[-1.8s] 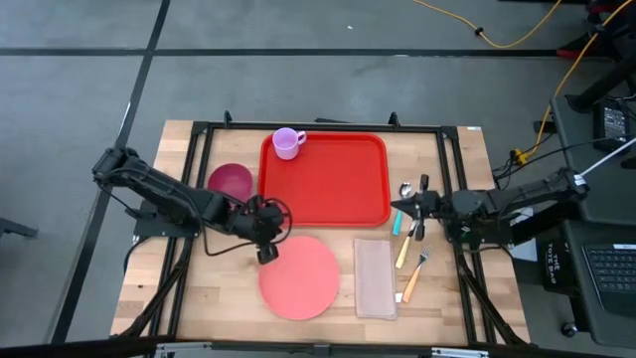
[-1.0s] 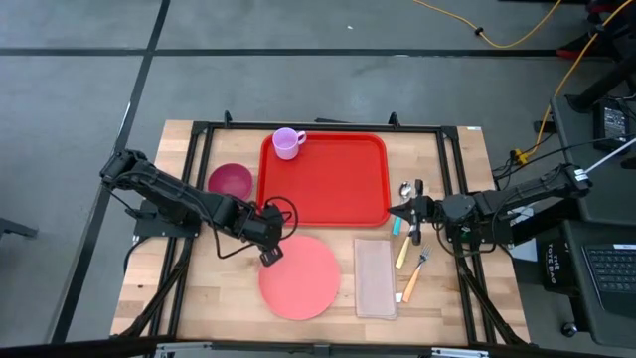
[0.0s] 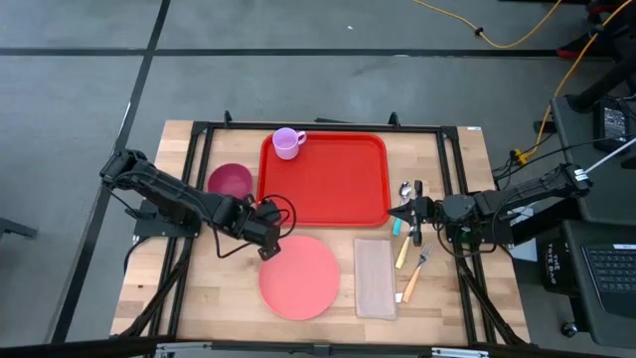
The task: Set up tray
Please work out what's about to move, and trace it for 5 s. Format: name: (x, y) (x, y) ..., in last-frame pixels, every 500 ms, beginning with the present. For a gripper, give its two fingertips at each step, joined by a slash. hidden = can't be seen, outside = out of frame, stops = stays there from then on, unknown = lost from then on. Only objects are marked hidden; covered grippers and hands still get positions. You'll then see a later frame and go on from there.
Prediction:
robot's left gripper: (271, 227)/(273, 230) (270, 220)/(276, 230) (265, 232)/(272, 243) (256, 242)/(263, 251) (260, 244)/(266, 253) (262, 243)/(267, 250) (262, 243)/(268, 251) (262, 245)/(268, 252) (263, 249)/(269, 256) (265, 253)/(271, 260) (265, 254)/(271, 261)

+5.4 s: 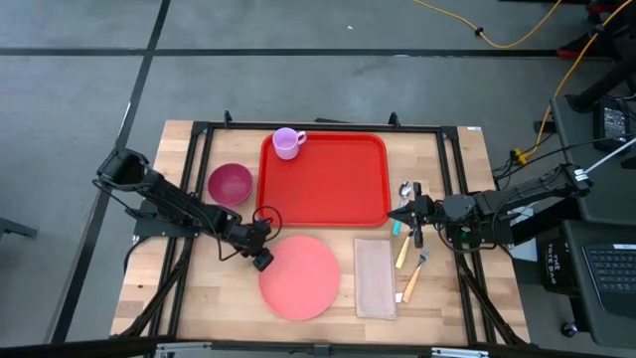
pink plate: (299, 277) (300, 278) (299, 282) (298, 284) (301, 267) (304, 246) (301, 224) (295, 203) (290, 189) stops
robot's left gripper: (265, 257)/(271, 264) (268, 262)/(273, 269) (268, 263)/(269, 264) (272, 264)/(272, 264) (278, 250)/(278, 250) (278, 229)/(278, 229) (269, 211)/(270, 211) (263, 197)/(263, 197) (259, 185)/(260, 185) stops

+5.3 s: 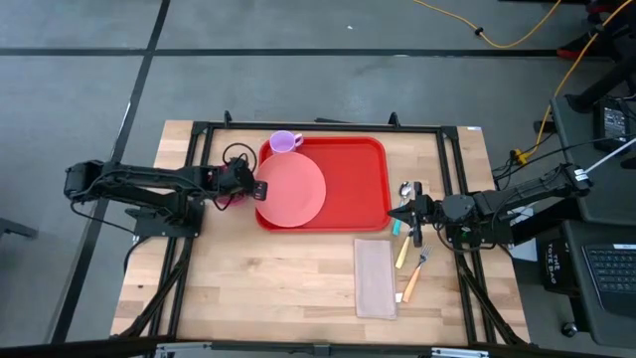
robot's left gripper: (259, 185)/(259, 185) (258, 184)/(259, 184) (263, 182)/(263, 182) (261, 181)/(264, 182) (261, 180)/(265, 182) (271, 175)/(274, 177) (258, 175)/(262, 178) (249, 180)/(252, 183) (252, 183)/(254, 186) (246, 186)/(250, 190) (234, 196)/(241, 203)

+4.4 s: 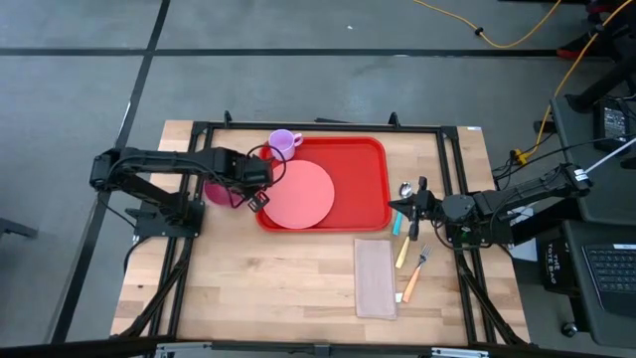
magenta bowl: (226, 185) (226, 185) (226, 185) (226, 185) (226, 185) (226, 185) (227, 182) (253, 176) (278, 176) (295, 179) (298, 184)
robot's left gripper: (249, 186)/(252, 190) (237, 192)/(244, 199) (237, 199)/(242, 206) (236, 201)/(241, 209) (237, 201)/(240, 209) (238, 204)/(239, 205) (238, 203)/(238, 203) (253, 189)/(253, 189) (275, 195)/(275, 195) (288, 198)/(288, 198) (293, 204)/(293, 204)

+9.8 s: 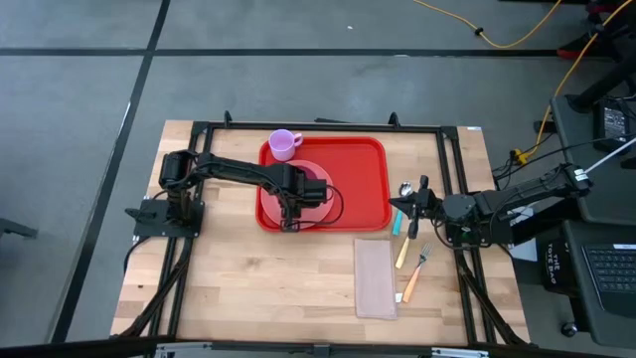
robot's left gripper: (294, 205)/(294, 212) (294, 201)/(293, 213) (286, 195)/(286, 205) (280, 190)/(280, 193) (270, 189)/(270, 190) (267, 185)/(267, 185) (266, 182)/(266, 182) stops
robot's right gripper: (388, 201)/(389, 200) (388, 201)/(389, 201) (388, 201)/(389, 201) (388, 201)/(389, 201) (388, 201)/(389, 201) (389, 199)/(389, 198) (386, 198)/(386, 198) (369, 228)/(369, 227) (369, 252)/(369, 252) (378, 276)/(378, 276) (392, 294)/(392, 294)

